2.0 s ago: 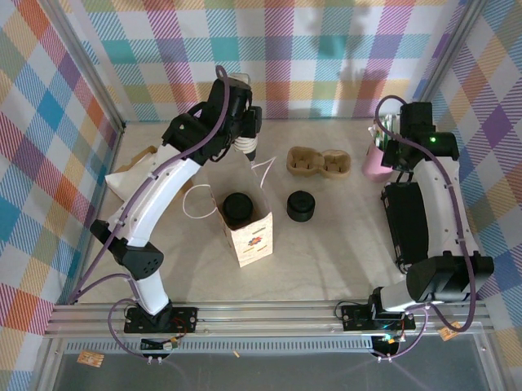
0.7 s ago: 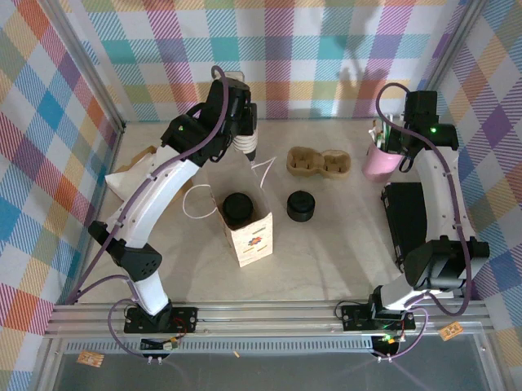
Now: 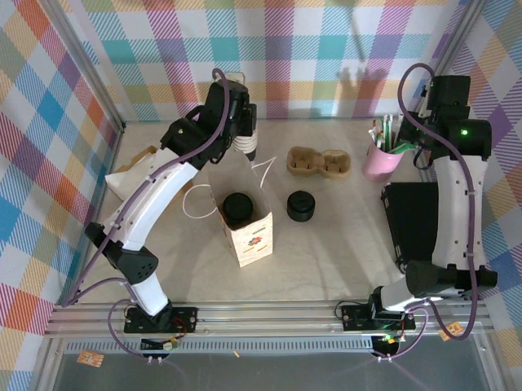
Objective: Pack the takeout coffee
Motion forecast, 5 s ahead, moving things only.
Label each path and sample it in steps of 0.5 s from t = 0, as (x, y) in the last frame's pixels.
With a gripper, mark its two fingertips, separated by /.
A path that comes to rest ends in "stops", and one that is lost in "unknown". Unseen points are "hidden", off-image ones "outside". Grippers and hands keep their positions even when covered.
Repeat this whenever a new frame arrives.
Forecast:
white wrapped straw: (390, 131) (393, 127) (378, 112) (347, 98) (313, 114) (281, 148) (249, 181) (244, 187) (243, 201) (245, 207) hidden
robot's left gripper: (226, 108)/(246, 109) (217, 108)/(237, 109) (203, 112)/(223, 113) (189, 120)/(210, 121) (172, 141)/(193, 141) (160, 154)/(181, 155) (163, 157)/(184, 158) (164, 157)/(185, 159) (166, 159)/(187, 161) stops
robot's right gripper: (416, 128)/(417, 129) (415, 128)/(416, 128) (408, 120)/(409, 120) (380, 101)/(380, 101) (311, 122)/(311, 122) (292, 161)/(293, 161) (271, 169)/(271, 169) (260, 175)/(260, 175) (260, 187)/(261, 187) (260, 196)/(261, 196) (247, 190)/(260, 184)

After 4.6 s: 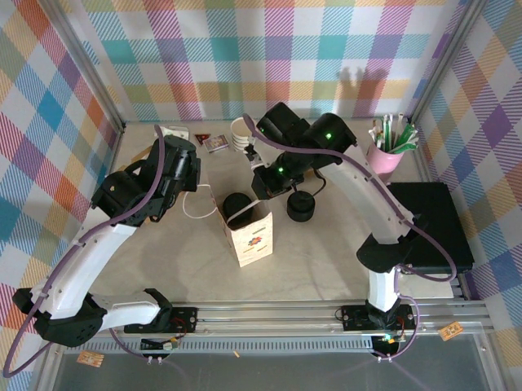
white paper napkin: (145, 182) (145, 182) (145, 182) (145, 182) (145, 182) (145, 182) (145, 182) (145, 182) (146, 183) (143, 182) (135, 176)
robot's left gripper: (169, 160)/(190, 162) (168, 161)/(189, 163) (177, 143)/(198, 144) (163, 132)/(184, 131) (141, 145)/(162, 138) (126, 170)/(146, 157) (128, 179)/(149, 166) (134, 190)/(152, 178) (147, 192)/(149, 190) (143, 186)/(143, 186) (133, 177)/(134, 177)
robot's right gripper: (258, 195)/(261, 194) (247, 184)/(260, 177) (322, 112)/(342, 113) (295, 105)/(311, 104) (262, 123)/(273, 120) (236, 157)/(247, 150) (223, 171)/(232, 162) stops

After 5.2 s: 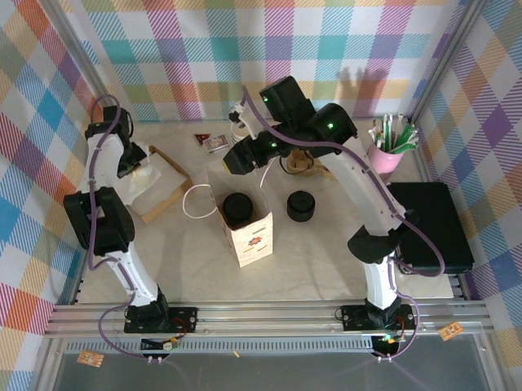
white paper napkin: (131, 173) (169, 121) (211, 101) (234, 104) (240, 112) (243, 120) (243, 140) (237, 181) (234, 198) stops
robot's left gripper: (131, 170)/(131, 170) (163, 118)/(163, 118) (205, 105)/(205, 105) (226, 112)/(226, 112) (231, 118)/(231, 118) (229, 131)/(229, 131) (213, 136)/(222, 143) (150, 136)/(179, 136) (148, 139)/(177, 137) stops
robot's right gripper: (225, 166)/(236, 157) (237, 134)/(256, 125) (236, 106)/(251, 96) (233, 106)/(241, 97) (233, 109)/(230, 104) (236, 117)/(234, 116) (248, 124)/(248, 124) (230, 176)/(230, 175) (227, 198)/(228, 197) (230, 206)/(230, 204) (230, 204)/(233, 199)

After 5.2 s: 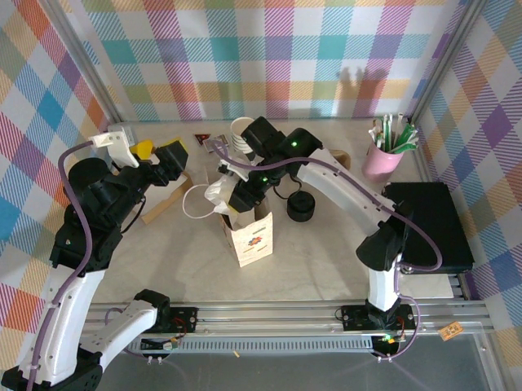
white paper napkin: (231, 201) (234, 205) (237, 209) (235, 209) (239, 215) stops
robot's left gripper: (152, 142)/(180, 140) (154, 144)/(182, 141) (147, 146)/(177, 142) (150, 148)/(179, 143) (148, 149)/(178, 143) (138, 166)/(168, 155) (125, 178)/(154, 163) (123, 180)/(148, 164) (129, 189)/(149, 174) stops
robot's right gripper: (231, 209)/(234, 202) (230, 213)/(237, 198) (237, 211)/(240, 204) (235, 212)/(241, 194) (240, 215)/(242, 209) (236, 218)/(243, 201) (232, 191)/(241, 174) (226, 189)/(236, 176) (227, 194)/(239, 180) (225, 193)/(240, 176) (222, 184)/(239, 164)

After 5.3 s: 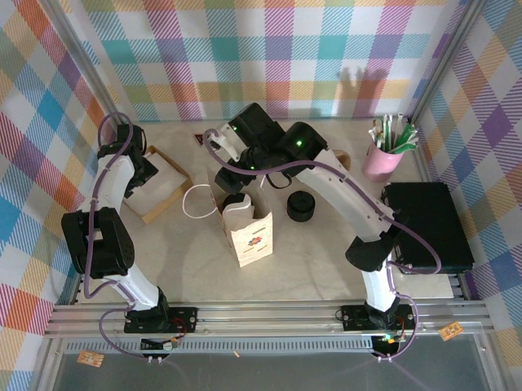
white paper napkin: (149, 183) (149, 183) (149, 183) (149, 183) (150, 184) (151, 184) (149, 181) (148, 178) (144, 171) (137, 162) (146, 133)
robot's left gripper: (128, 191)/(145, 176) (129, 194)/(145, 180) (137, 198)/(151, 186) (144, 189)/(157, 179) (148, 192)/(157, 187) (152, 187)/(152, 187) (149, 185)/(149, 185) (143, 179)/(143, 179) (138, 171)/(138, 171) (133, 162)/(133, 162) (132, 153)/(132, 152)
robot's right gripper: (222, 180)/(239, 159) (227, 175)/(245, 152) (235, 168)/(255, 144) (232, 171)/(251, 148) (227, 176)/(244, 155) (229, 180)/(247, 161) (230, 183)/(248, 163) (231, 185)/(249, 166) (231, 187)/(249, 167) (229, 183)/(248, 164) (228, 173)/(249, 157)

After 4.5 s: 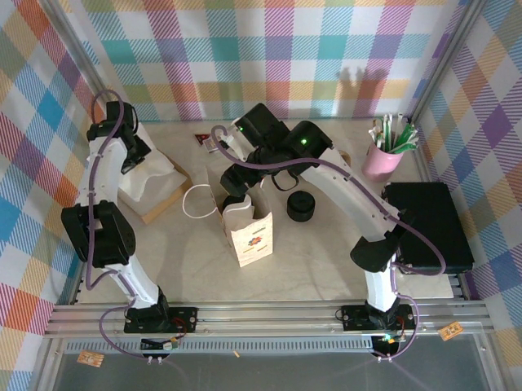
white paper napkin: (137, 162) (146, 133) (177, 104) (223, 98) (229, 92) (239, 99) (242, 105) (244, 127) (233, 160) (223, 178) (219, 178)
robot's left gripper: (133, 162)/(133, 162) (132, 153)/(132, 153) (175, 110)/(175, 110) (211, 107)/(211, 107) (218, 106)/(218, 106) (227, 114)/(227, 114) (231, 119)/(231, 119) (185, 115)/(203, 129) (184, 123)/(210, 138) (204, 152)/(220, 163) (211, 164)/(211, 164)
robot's right gripper: (229, 183)/(248, 164) (228, 173)/(249, 157) (230, 148)/(254, 133) (236, 124)/(248, 115) (241, 116)/(240, 115) (247, 114)/(237, 112) (245, 122)/(245, 122) (243, 138)/(243, 137) (234, 192)/(234, 191) (236, 187)/(236, 186) (233, 188)/(234, 185)

